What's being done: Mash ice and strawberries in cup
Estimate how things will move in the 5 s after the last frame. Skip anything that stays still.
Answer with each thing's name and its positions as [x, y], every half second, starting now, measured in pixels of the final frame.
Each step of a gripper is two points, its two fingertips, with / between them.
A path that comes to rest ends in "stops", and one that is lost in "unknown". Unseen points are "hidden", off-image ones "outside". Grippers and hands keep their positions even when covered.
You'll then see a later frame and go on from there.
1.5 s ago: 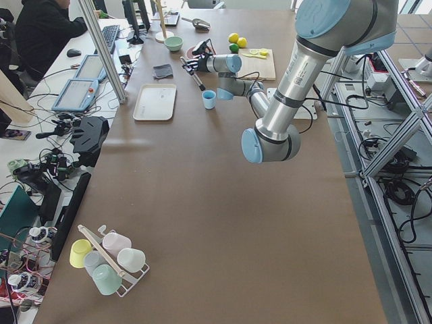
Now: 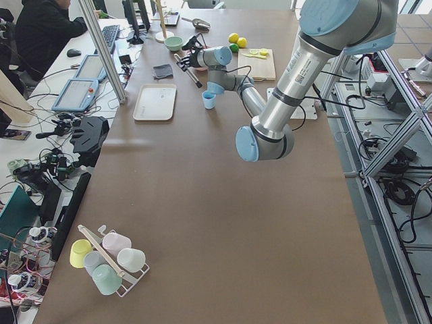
steel muddler with black tip: [188, 71] [186, 114] [184, 157] [182, 200] [186, 205] [190, 210] [193, 214] stops
robot's left gripper: [177, 65]/[180, 61] [156, 95]/[158, 90] [155, 157]/[156, 151] [167, 204]/[168, 198] [174, 216]/[175, 211] [176, 214]/[179, 206] [156, 204]/[162, 183] [155, 185]/[160, 162] [161, 183]/[166, 161] [161, 187]/[167, 166] [158, 197]/[166, 176]
robot's right gripper: [213, 5]/outside [211, 4]/outside outside outside outside outside outside outside outside outside outside

